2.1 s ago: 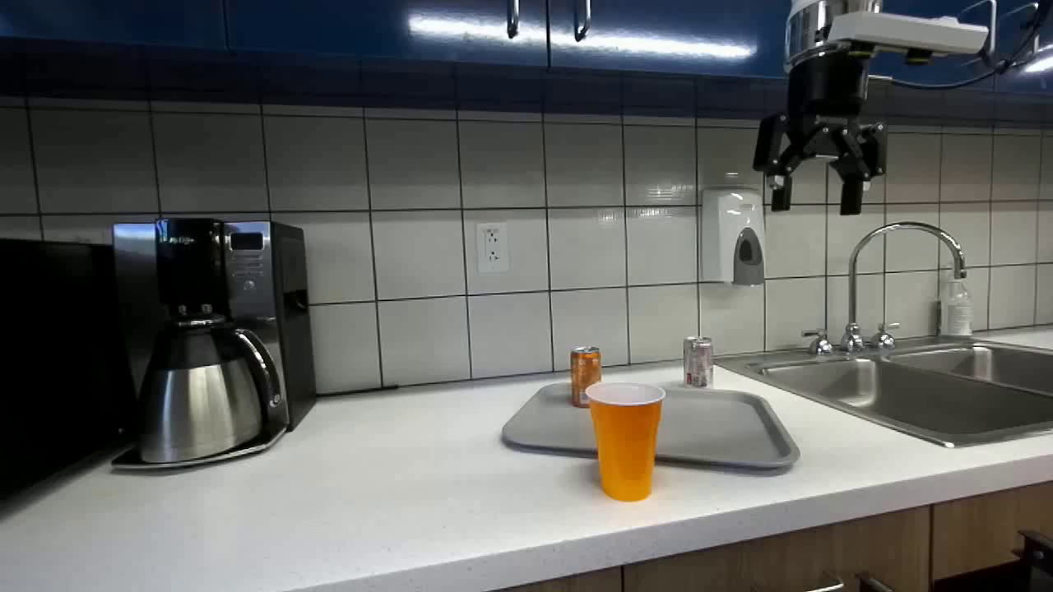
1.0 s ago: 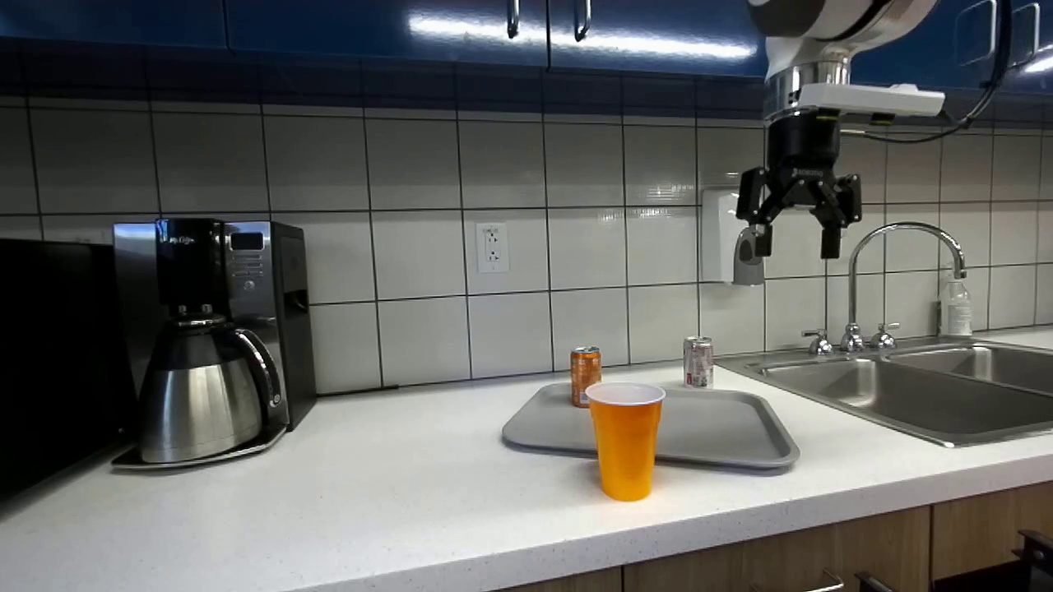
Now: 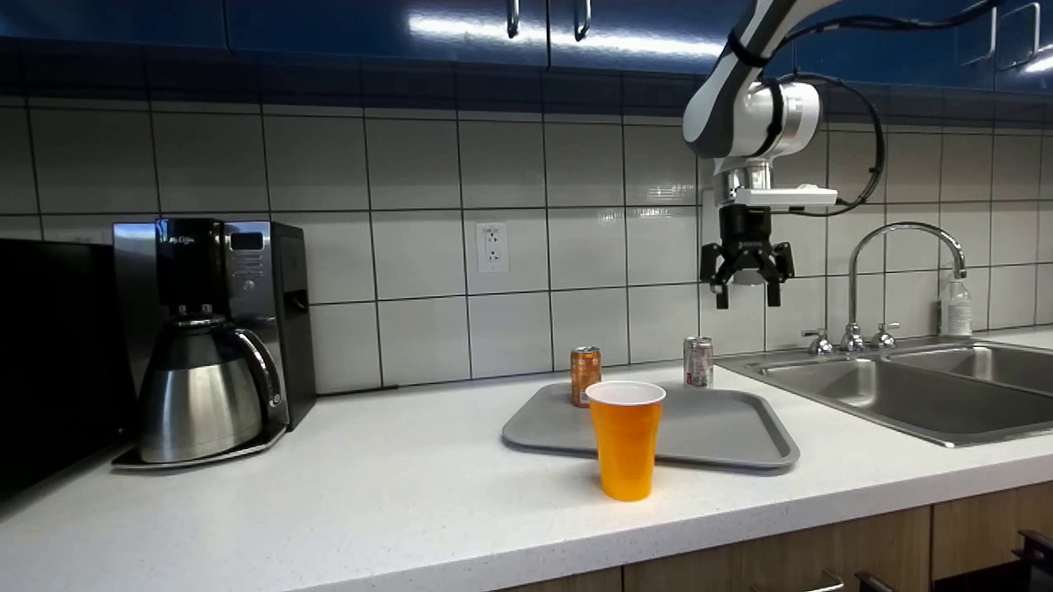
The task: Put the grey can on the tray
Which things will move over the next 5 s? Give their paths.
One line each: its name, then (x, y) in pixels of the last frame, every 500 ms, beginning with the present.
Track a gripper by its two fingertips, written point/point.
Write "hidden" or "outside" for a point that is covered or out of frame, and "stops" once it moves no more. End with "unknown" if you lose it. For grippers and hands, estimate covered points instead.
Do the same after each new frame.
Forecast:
gripper: (772, 306)/(727, 309) (754, 309)/(713, 313) (743, 309)/(705, 314) (723, 316)/(688, 320) (718, 320)/(683, 324) (718, 322)/(683, 326) (716, 341)/(682, 345) (713, 349)/(679, 353) (712, 357)/(679, 362) stops

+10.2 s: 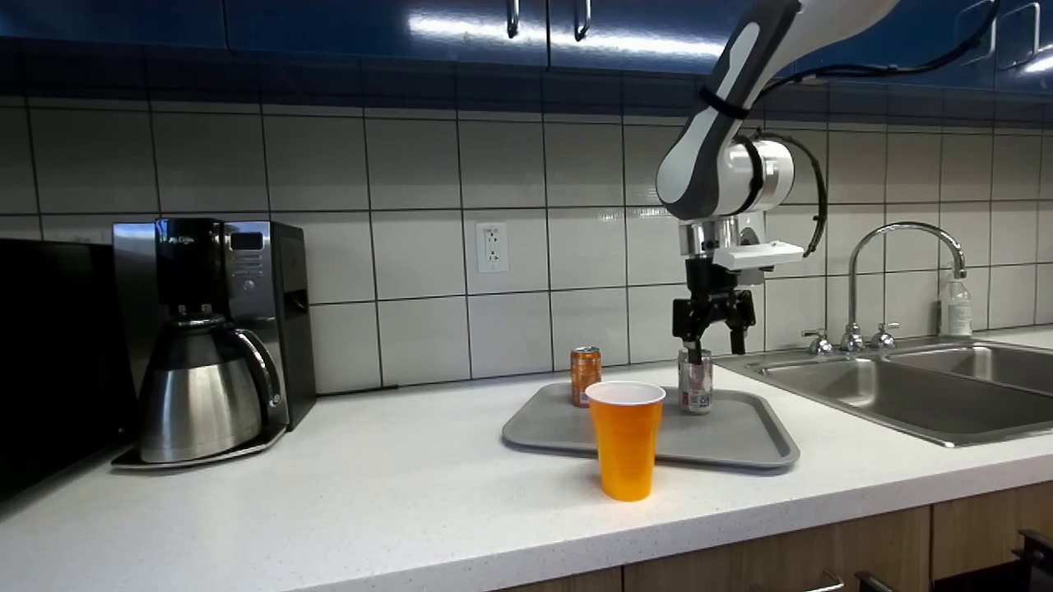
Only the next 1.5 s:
gripper: (736, 354)/(699, 364) (753, 364)/(709, 375) (777, 343)/(730, 354) (798, 329)/(753, 339)

